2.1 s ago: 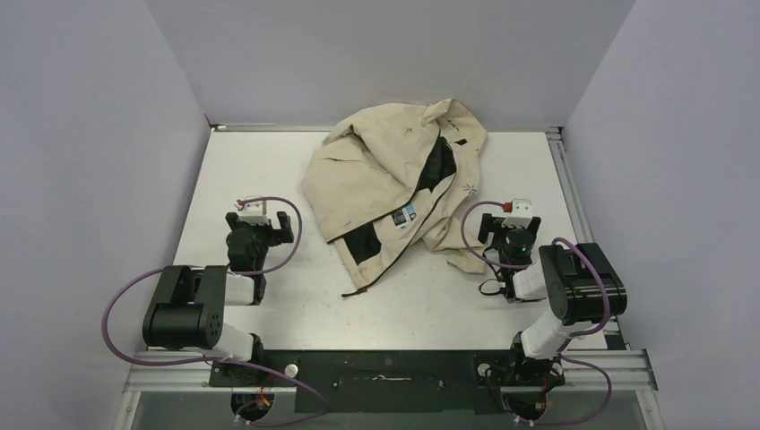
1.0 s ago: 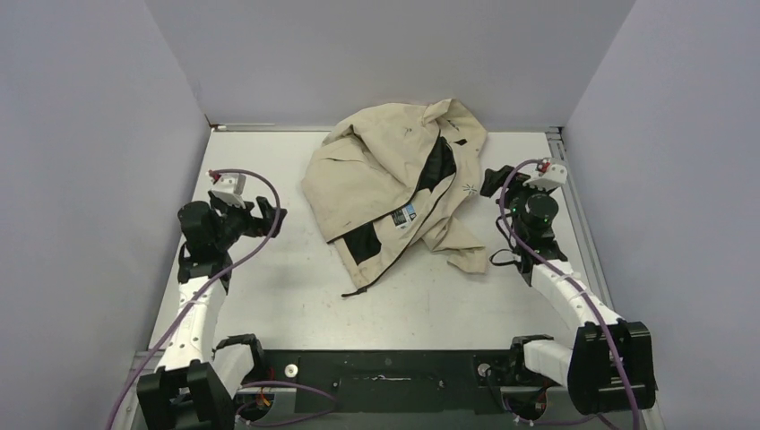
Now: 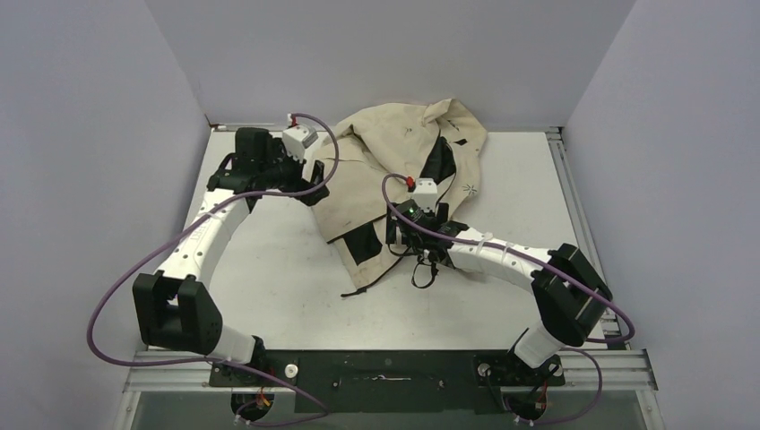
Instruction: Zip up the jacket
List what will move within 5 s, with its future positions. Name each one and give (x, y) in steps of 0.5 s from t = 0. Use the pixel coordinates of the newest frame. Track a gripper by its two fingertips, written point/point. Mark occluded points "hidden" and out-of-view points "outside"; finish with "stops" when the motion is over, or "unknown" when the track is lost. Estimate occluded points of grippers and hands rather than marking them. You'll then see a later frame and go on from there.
robot's left gripper: (302, 176)/(329, 193) (331, 222)/(346, 257) (359, 235)/(372, 270) (372, 235)/(386, 271) (368, 241)/(379, 274) (366, 239)/(378, 271) (366, 239)/(378, 270) (374, 244)/(387, 278) (370, 245)/(380, 261) (373, 246)/(378, 254) (365, 237)/(366, 239)
robot's right gripper: (395, 230)/(430, 230) (406, 229)/(428, 230) (404, 218)/(410, 219) (392, 200)/(413, 202) (415, 214)/(430, 217) (410, 229)/(424, 231) (409, 233)/(416, 234) (404, 226)/(407, 227) (398, 216)/(401, 216) (397, 211)/(400, 212) (404, 210)/(407, 211)

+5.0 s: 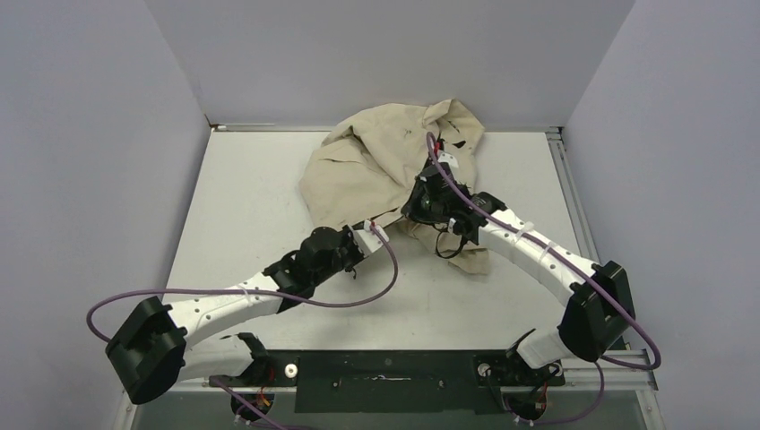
beige jacket with black lining: (393, 184) (393, 186) (395, 191) (395, 199) (392, 203) (390, 203) (390, 203) (391, 203) (391, 206) (391, 212) (391, 215)
robot's left gripper: (365, 237)/(366, 239) (367, 244)/(367, 246) (375, 232)/(376, 234) (365, 231)/(366, 233) (359, 216)/(365, 241) (357, 209)/(367, 234) (343, 211)/(347, 220) (347, 220)/(348, 222) (363, 232)/(363, 233) (364, 211)/(365, 212) (364, 206)/(365, 207)
robot's right gripper: (405, 211)/(408, 211) (406, 227)/(425, 214) (383, 231)/(386, 201) (371, 242)/(370, 230) (373, 225)/(374, 222) (370, 229)/(372, 226) (376, 232)/(378, 229) (379, 226)/(381, 223) (390, 230)/(395, 198) (357, 244)/(350, 220) (342, 229)/(340, 220)

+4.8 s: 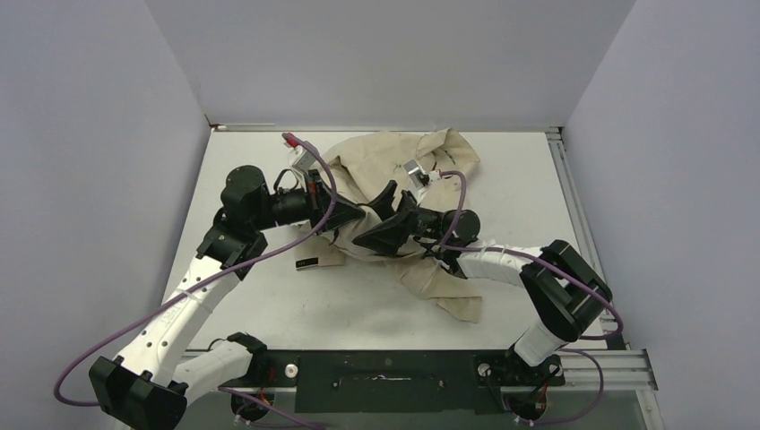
beige jacket with black lining: (391, 215) (391, 215) (391, 215) (391, 215) (391, 221) (390, 226) (387, 228) (399, 231) (404, 233) stops
robot's left gripper: (364, 210)/(365, 211) (364, 207)/(365, 208) (365, 206)/(366, 207) (366, 207)/(366, 208) (365, 205)/(366, 206) (364, 203)/(365, 204) (319, 150)/(343, 169) (326, 178)/(344, 207) (357, 198)/(360, 231) (354, 271)/(330, 300) (361, 282)/(346, 314)
robot's right gripper: (352, 238)/(346, 218) (338, 234)/(332, 215) (348, 219)/(341, 194) (342, 229)/(329, 198) (336, 232)/(331, 219) (341, 222)/(340, 219) (354, 235)/(355, 234) (390, 297)/(393, 295) (412, 303)/(415, 303) (416, 299)/(419, 299) (416, 290)/(419, 289)

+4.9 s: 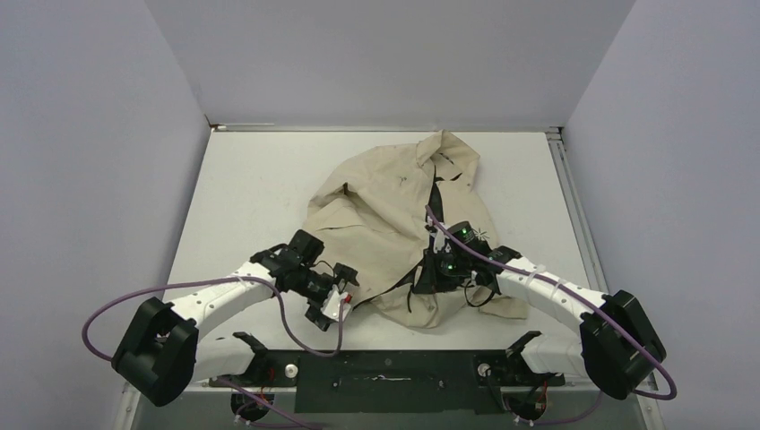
beige jacket with black lining: (407, 234) (411, 223) (394, 203) (385, 202) (388, 214) stops
robot's left gripper: (358, 285)/(340, 319) (359, 232)/(359, 233) (212, 72)/(215, 73) (376, 252)/(375, 255) (388, 266)/(366, 300) (395, 295)/(364, 321) (395, 292)/(371, 315) (389, 295)/(375, 312) (391, 295)/(380, 309) (398, 290)/(379, 310) (386, 304)/(376, 312)
robot's right gripper: (416, 290)/(419, 290) (426, 260)/(428, 260) (412, 98)/(415, 98) (404, 213)/(407, 212) (404, 216)/(407, 215) (403, 220)/(406, 220) (402, 221)/(404, 220) (404, 221)/(407, 221) (405, 227)/(408, 226) stops

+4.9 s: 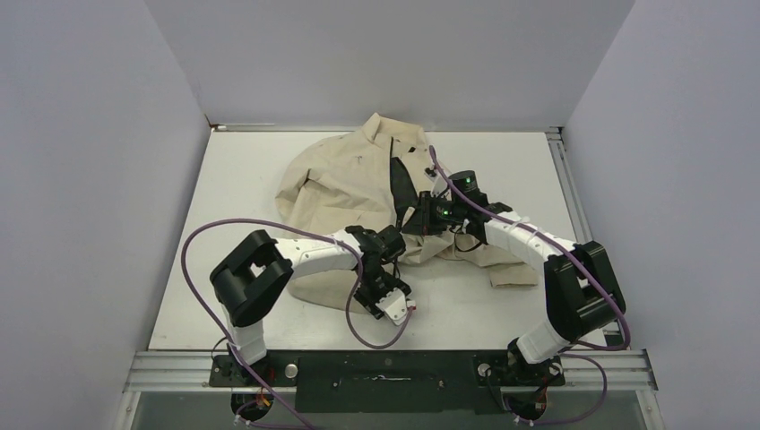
robot's left gripper: (389, 301)/(376, 313) (381, 304)/(379, 307) (360, 238)/(360, 240) (359, 226)/(359, 228) (361, 211)/(361, 212) stops
robot's right gripper: (403, 230)/(405, 230) (404, 233)/(407, 233) (403, 235)/(405, 234) (387, 250)/(388, 248) (381, 252)/(382, 251) (378, 240)/(378, 239) (375, 237)/(375, 236) stops

